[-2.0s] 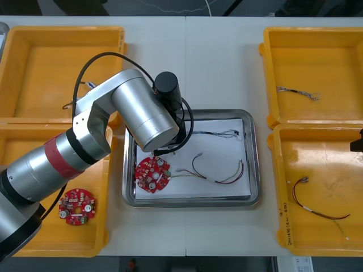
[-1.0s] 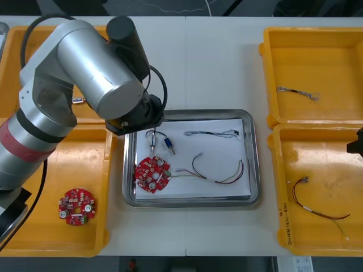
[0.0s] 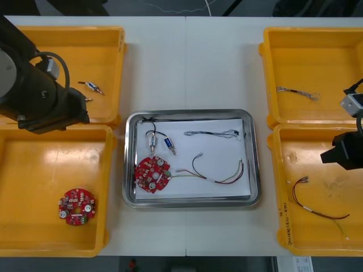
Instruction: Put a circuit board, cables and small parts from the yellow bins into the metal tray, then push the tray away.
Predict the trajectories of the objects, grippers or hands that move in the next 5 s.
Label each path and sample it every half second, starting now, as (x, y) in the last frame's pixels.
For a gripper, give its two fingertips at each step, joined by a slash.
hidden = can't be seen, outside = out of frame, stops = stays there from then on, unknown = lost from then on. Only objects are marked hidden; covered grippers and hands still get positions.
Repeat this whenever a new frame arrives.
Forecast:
metal tray: (192, 158) (192, 158) (192, 158) (192, 158) (192, 158) (192, 158) (192, 158) (191, 155) (190, 150) (193, 138) (195, 120)
round red circuit board: (153, 174) (153, 174) (153, 174) (153, 174) (153, 174) (153, 174) (153, 174) (153, 172) (153, 168) (156, 154) (158, 133)
small blue solenoid: (168, 142) (168, 142) (168, 142) (168, 142) (168, 142) (168, 142) (168, 142) (167, 140) (166, 136) (171, 125) (175, 106)
small silver solenoid: (153, 140) (153, 140) (153, 140) (153, 140) (153, 140) (153, 140) (153, 140) (152, 138) (151, 134) (155, 122) (161, 103)
thin grey cable bundle: (213, 134) (213, 134) (213, 134) (213, 134) (213, 134) (213, 134) (213, 134) (212, 131) (210, 126) (214, 116) (218, 101)
multicoloured wire harness: (210, 172) (210, 172) (210, 172) (210, 172) (210, 172) (210, 172) (210, 172) (209, 169) (209, 164) (211, 153) (211, 136)
robot's left gripper: (86, 122)/(66, 128) (49, 129)/(27, 134) (32, 139)/(10, 145) (29, 155)/(7, 157) stops
robot's right gripper: (321, 160)/(340, 158) (290, 161)/(307, 153) (253, 166)/(263, 150) (207, 189)/(211, 167) (195, 204)/(194, 183) (191, 213)/(190, 193) (194, 211)/(192, 191) (194, 204)/(193, 198) (194, 197)/(194, 192) (197, 185)/(197, 180) (196, 165)/(196, 160)

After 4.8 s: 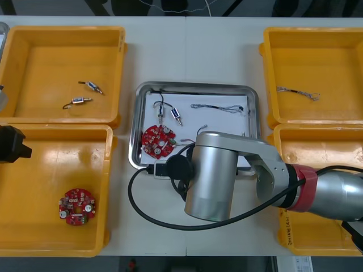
metal tray: (195, 128) (195, 109) (193, 95) (191, 80) (191, 67) (193, 58) (193, 53) stops
round red circuit board: (158, 141) (158, 122) (157, 109) (157, 96) (157, 83) (160, 72) (160, 67) stops
small blue solenoid: (175, 113) (175, 96) (172, 83) (170, 70) (169, 58) (174, 48) (174, 44) stops
small silver solenoid: (161, 110) (161, 92) (158, 80) (156, 68) (156, 56) (161, 45) (161, 41) stops
thin grey cable bundle: (218, 108) (217, 91) (214, 77) (210, 63) (208, 51) (213, 43) (212, 39) stops
multicoloured wire harness: (212, 144) (210, 125) (209, 110) (207, 95) (207, 81) (209, 72) (208, 67) hidden hidden hidden hidden
robot's right gripper: (196, 172)/(196, 167) (194, 152)/(195, 147) (192, 133)/(192, 129) (192, 118)/(192, 114) (194, 104)/(194, 100) (194, 93)/(194, 89) (194, 89)/(194, 85) (192, 93)/(193, 76) (187, 98)/(190, 79) (221, 117)/(229, 98) (261, 111)/(278, 98)

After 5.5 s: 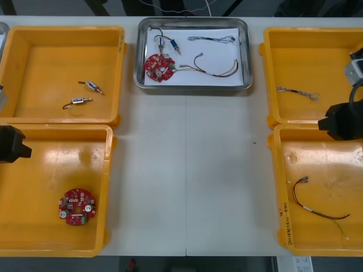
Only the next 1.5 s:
robot's right gripper: (321, 127)/(342, 124) (351, 150)/outside (351, 154)/outside (350, 154)/outside

